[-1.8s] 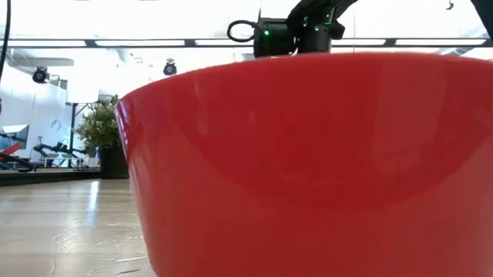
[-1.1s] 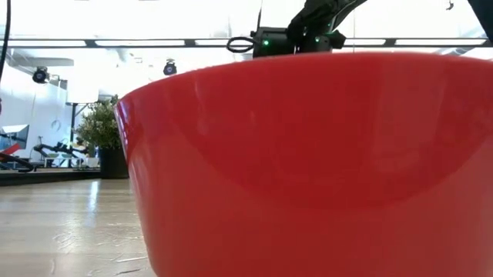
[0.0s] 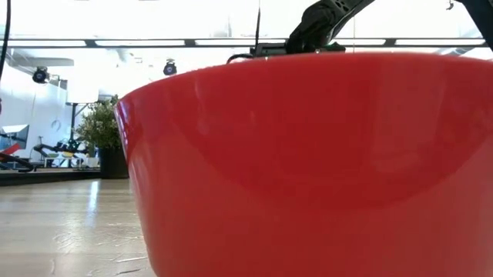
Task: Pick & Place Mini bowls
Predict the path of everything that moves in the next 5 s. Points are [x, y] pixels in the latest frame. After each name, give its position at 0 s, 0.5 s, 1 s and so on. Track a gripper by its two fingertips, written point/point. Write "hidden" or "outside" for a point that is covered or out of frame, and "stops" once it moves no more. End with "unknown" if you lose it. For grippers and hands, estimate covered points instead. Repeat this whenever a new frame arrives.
orange mini bowl: hidden [313, 59] [329, 59] hidden hidden hidden hidden hidden hidden hidden hidden
robot's left gripper: outside outside outside outside outside outside outside outside outside outside [114, 3]/[113, 2]
robot's right gripper: [310, 169]/[310, 169] [316, 100]/[316, 100] [342, 61]/[342, 61] [355, 67]/[355, 67] [356, 83]/[356, 83] [357, 95]/[357, 95] [363, 102]/[363, 102] [356, 94]/[361, 95] [353, 58]/[356, 59] [366, 13]/[366, 13] outside

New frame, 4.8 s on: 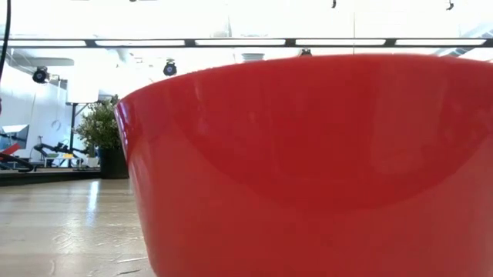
robot's left gripper: outside [67, 29]/[65, 21] outside outside outside outside outside outside outside outside [64, 46]/[64, 46]

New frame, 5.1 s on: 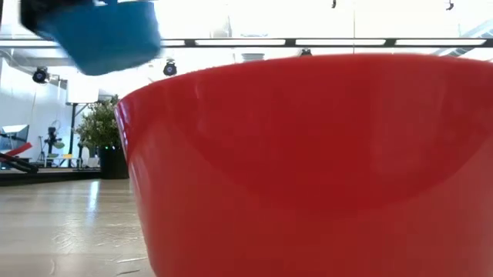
blue mini bowl: [106, 36] [213, 55] [238, 19] [259, 21] [269, 25] [269, 29] [270, 33] [276, 35] [279, 35] [283, 35] [294, 39]
robot's left gripper: [102, 50]/[102, 50] [187, 51]/[187, 51] [211, 9]/[211, 9] [231, 8]/[231, 8] [240, 12]/[240, 12] [241, 15]/[241, 15] [244, 15]/[244, 15] [252, 15]/[252, 15] [255, 14]/[255, 14] [254, 14]/[257, 14] [254, 7]/[260, 7]
robot's right gripper: outside outside outside outside [306, 5]/[306, 8] [290, 9]/[291, 15] [287, 29]/[290, 31] [288, 30]/[290, 32] [289, 32]/[290, 32] [289, 32]/[289, 32] [298, 41]/[298, 41]

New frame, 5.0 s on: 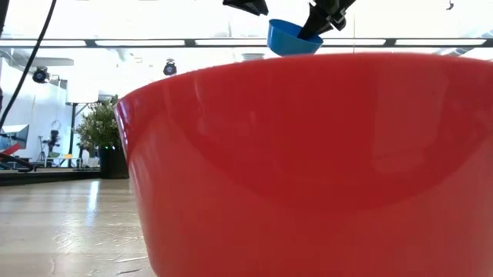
blue mini bowl: [294, 39] [310, 52] hidden hidden hidden hidden hidden hidden hidden hidden hidden
robot's left gripper: [254, 7]/[260, 7] outside stops
robot's right gripper: [298, 41]/[298, 41] [315, 53]/[315, 53] [310, 83]/[310, 83] [307, 93]/[307, 93] [309, 99]/[309, 99] [308, 98]/[310, 99] [306, 91]/[308, 92] [308, 102]/[308, 102] [309, 86]/[309, 86] [308, 81]/[309, 81] [314, 104]/[314, 104]

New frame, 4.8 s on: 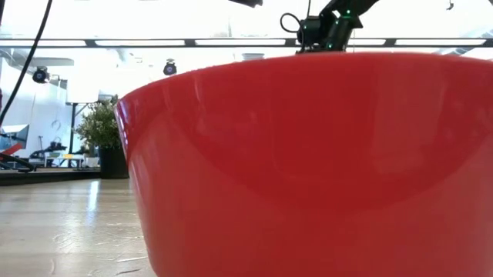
robot's left gripper: outside outside [249, 0]/outside [249, 0]/outside [249, 0]/outside [249, 2]/[255, 2] [243, 3]/[249, 2] [240, 4]/[246, 4] [238, 4]/[243, 5] stops
robot's right gripper: [312, 101]/[312, 101] [319, 100]/[319, 100] [322, 101]/[322, 101] [318, 102]/[318, 102] [324, 106]/[324, 106] [327, 85]/[327, 85] [363, 25]/[363, 25] outside outside outside outside

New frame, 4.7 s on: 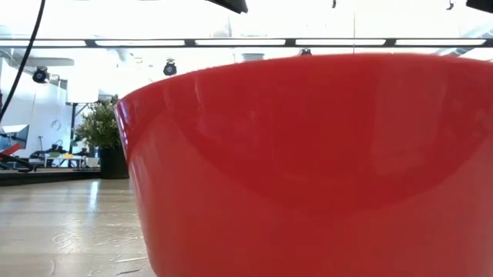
robot's left gripper: [235, 5]/[241, 5] [233, 4]/[239, 4] [239, 3]/[245, 2] [239, 4]/[244, 3] [239, 4]/[244, 3] [238, 4]/[244, 3] [237, 6]/[243, 5] [237, 7]/[243, 5] [237, 8]/[243, 7] [233, 4]/[238, 4] outside
robot's right gripper: outside outside outside outside outside outside outside outside outside outside [360, 15]/[360, 15]

